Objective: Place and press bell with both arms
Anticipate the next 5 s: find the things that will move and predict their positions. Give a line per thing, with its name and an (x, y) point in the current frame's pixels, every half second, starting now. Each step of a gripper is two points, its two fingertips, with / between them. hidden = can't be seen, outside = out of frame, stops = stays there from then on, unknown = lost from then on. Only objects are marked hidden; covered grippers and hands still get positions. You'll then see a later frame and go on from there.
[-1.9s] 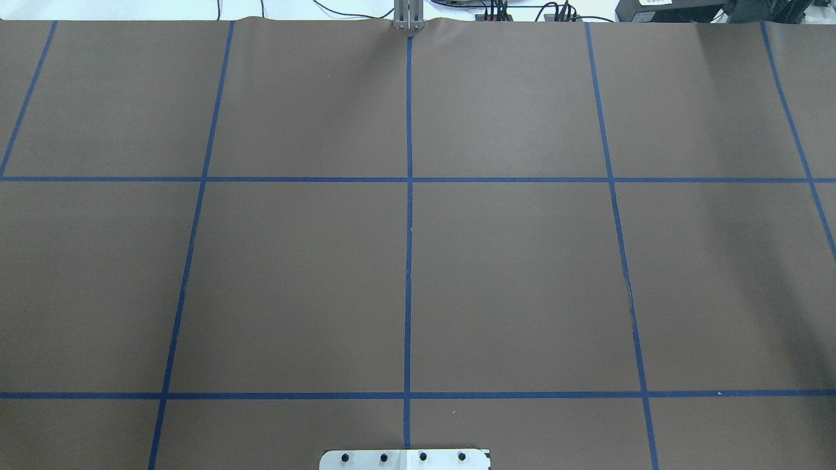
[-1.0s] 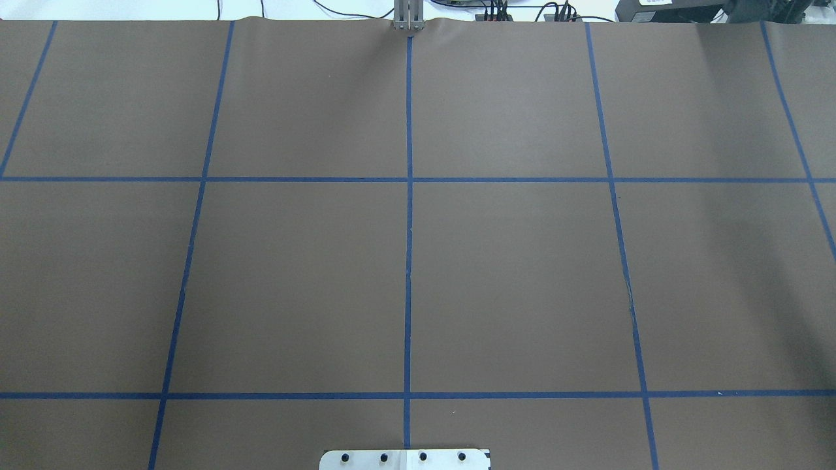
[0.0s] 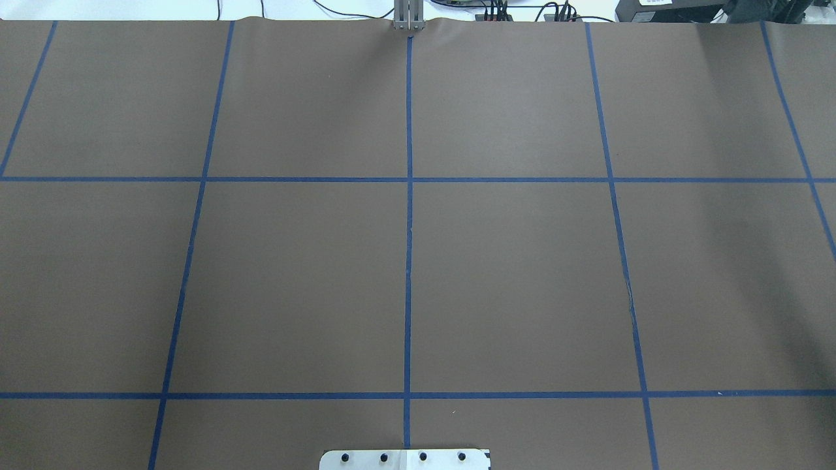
light blue bell: hidden hidden hidden hidden hidden hidden (69, 211) (194, 231) (318, 250) (399, 264) (406, 270)
left gripper: outside outside outside outside outside outside (44, 215)/(94, 211) (171, 235)/(216, 230) (297, 254)/(339, 249) (379, 268)/(418, 264) (386, 269)/(428, 265)

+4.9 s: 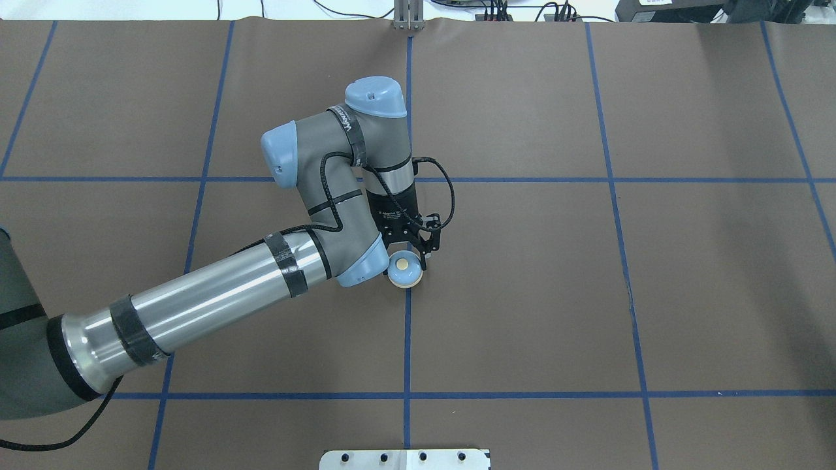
left gripper: (387, 273)/(426, 269) (384, 260)/(433, 253) (353, 245)/(408, 235) (242, 225)/(297, 213) (115, 206)/(168, 197) (21, 205)/(62, 200) (0, 209)/(30, 205) (0, 212)/(26, 208) (0, 214)/(24, 210) outside outside
right gripper: outside outside outside (700, 186)/(752, 188) (555, 207)/(601, 213) (450, 243)/(469, 248) (414, 261)/(422, 263) (408, 268)/(414, 269) (408, 268)/(413, 269) (481, 249)/(487, 251) (559, 229)/(566, 231)

